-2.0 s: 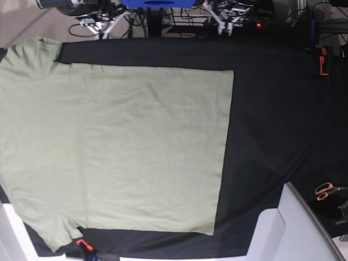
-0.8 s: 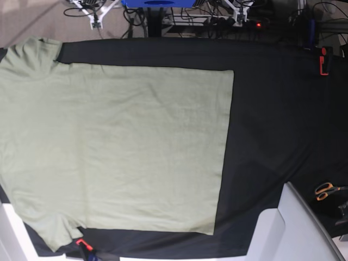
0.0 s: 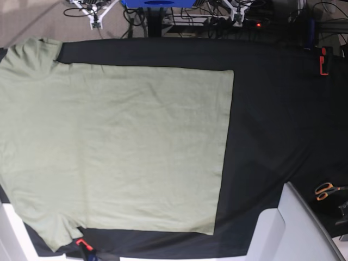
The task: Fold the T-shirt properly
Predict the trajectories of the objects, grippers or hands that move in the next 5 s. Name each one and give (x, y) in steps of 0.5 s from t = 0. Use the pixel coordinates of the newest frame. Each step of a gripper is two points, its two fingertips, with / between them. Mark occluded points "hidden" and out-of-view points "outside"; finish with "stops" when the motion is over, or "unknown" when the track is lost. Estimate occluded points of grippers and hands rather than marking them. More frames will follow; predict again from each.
light green T-shirt: (108, 145) (108, 145) (108, 145) (108, 145) (108, 145) (108, 145) (108, 145) (108, 145) (107, 145) (107, 145) (106, 152)
robot's left gripper: outside outside (287, 40)/(287, 40) (288, 70)/(282, 69) (290, 63)/(286, 63) (289, 63)/(284, 63) (277, 64)/(260, 64) (246, 67)/(231, 70) (229, 82)/(214, 85) (213, 81)/(212, 81) (216, 101)/(215, 101)
robot's right gripper: (105, 8)/(104, 8) outside (29, 43)/(27, 42) (1, 80)/outside (2, 79)/outside (10, 82)/(0, 71) (10, 75)/(10, 74) (10, 75)/(10, 74) (10, 75)/(10, 74) (10, 71)/(9, 71) (3, 91)/(2, 90)

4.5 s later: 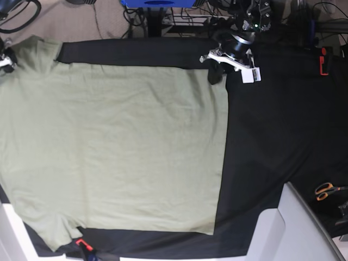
light green T-shirt: (107, 145) (106, 152) (104, 160) (103, 166) (104, 170) (104, 175) (105, 177) stops
robot's left gripper: (213, 81)/(212, 81) (216, 101)/(215, 101) (215, 126)/(214, 126) (223, 137)/(222, 137) (212, 143)/(212, 143) (212, 156)/(211, 156) (220, 162)/(220, 163) (251, 132)/(237, 136) (267, 84)/(252, 87) (264, 83)/(249, 85) (263, 81)/(248, 84)
robot's right gripper: (10, 71)/(9, 71) (3, 91)/(2, 90) (9, 120)/(9, 120) (7, 131)/(6, 131) (16, 160)/(16, 160) (12, 165)/(11, 165) (16, 174)/(2, 163) (16, 129)/(0, 118) (24, 123)/(14, 109) (21, 125)/(12, 110) (29, 118)/(29, 117)

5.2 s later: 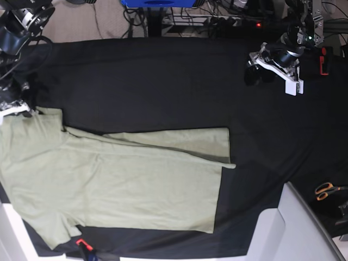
robot's left gripper: (263, 81)/(248, 84) (263, 82)/(248, 84) (263, 78)/(248, 80) (255, 72)/(238, 72) (255, 70)/(238, 71) (255, 70)/(238, 71) (254, 71)/(237, 72) (246, 100)/(231, 104) (240, 111)/(225, 116) (236, 110)/(222, 116) (228, 121)/(218, 131)
robot's right gripper: (29, 118)/(29, 118) (25, 158)/(24, 158) (31, 182)/(31, 182) (27, 200)/(27, 200) (29, 209)/(29, 209) (21, 212)/(20, 211) (20, 223)/(8, 214) outside outside/(1, 128) (3, 142)/(4, 134) (6, 136)/(6, 135)

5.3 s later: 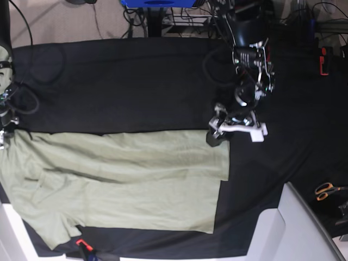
light green T-shirt: (111, 181) (113, 176) (121, 156) (127, 134) (132, 117) (133, 112) stops
robot's left gripper: (221, 131)/(212, 142) (209, 141)/(209, 141) (230, 114)/(229, 114) (243, 82)/(243, 82) (252, 65)/(251, 65) (253, 62)/(253, 62) (326, 61)/(309, 75) (322, 67)/(303, 77) (321, 65)/(302, 76) (321, 65)/(301, 76) (318, 63)/(299, 74)
robot's right gripper: (6, 136)/(6, 135) (5, 136)/(5, 135) outside (3, 99)/(3, 98) (10, 71)/(9, 70) (10, 71)/(7, 61) outside (17, 158)/(0, 147) (33, 158)/(16, 148) (24, 148)/(23, 148) (19, 147)/(19, 147)

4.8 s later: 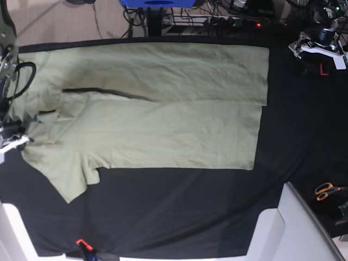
robot's left gripper: (318, 63)/(299, 74) (308, 67)/(288, 76) (297, 84)/(275, 91) (296, 86)/(273, 92) (295, 81)/(274, 89) (295, 81)/(273, 88) (298, 105)/(274, 110) (265, 135)/(243, 143) (242, 134)/(242, 134) (249, 123)/(249, 123) (289, 122)/(268, 130)
robot's right gripper: (21, 151)/(21, 150) (25, 149)/(25, 149) (36, 129)/(35, 129) (42, 125)/(25, 125) (29, 147)/(13, 145) (40, 138)/(25, 136) (33, 140)/(32, 140) (37, 138)/(37, 138) stops

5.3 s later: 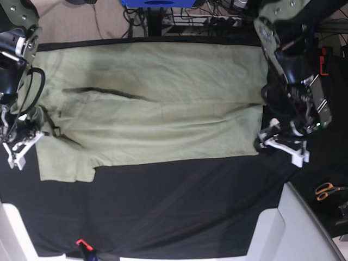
light green T-shirt: (135, 106) (135, 106) (135, 106) (138, 108) (140, 110) (140, 105) (139, 96) (139, 91) (139, 88) (140, 85) (140, 84)
robot's left gripper: (276, 140)/(258, 149) (255, 148)/(242, 155) (252, 154)/(251, 154) (262, 175)/(261, 175) (265, 172)/(264, 172) (270, 156)/(269, 156) (269, 137)/(268, 138) (269, 118)/(268, 118) (269, 103)/(268, 103) (267, 98)/(266, 98) (269, 98)/(268, 98)
robot's right gripper: (37, 138)/(37, 138) (37, 138)/(36, 138) (36, 147)/(36, 147) (33, 166)/(32, 166) (44, 178)/(43, 178) (33, 166)/(32, 166) (32, 152)/(32, 152) (23, 127)/(23, 127) (30, 106)/(30, 106) (32, 102)/(32, 102) (35, 91)/(34, 91)

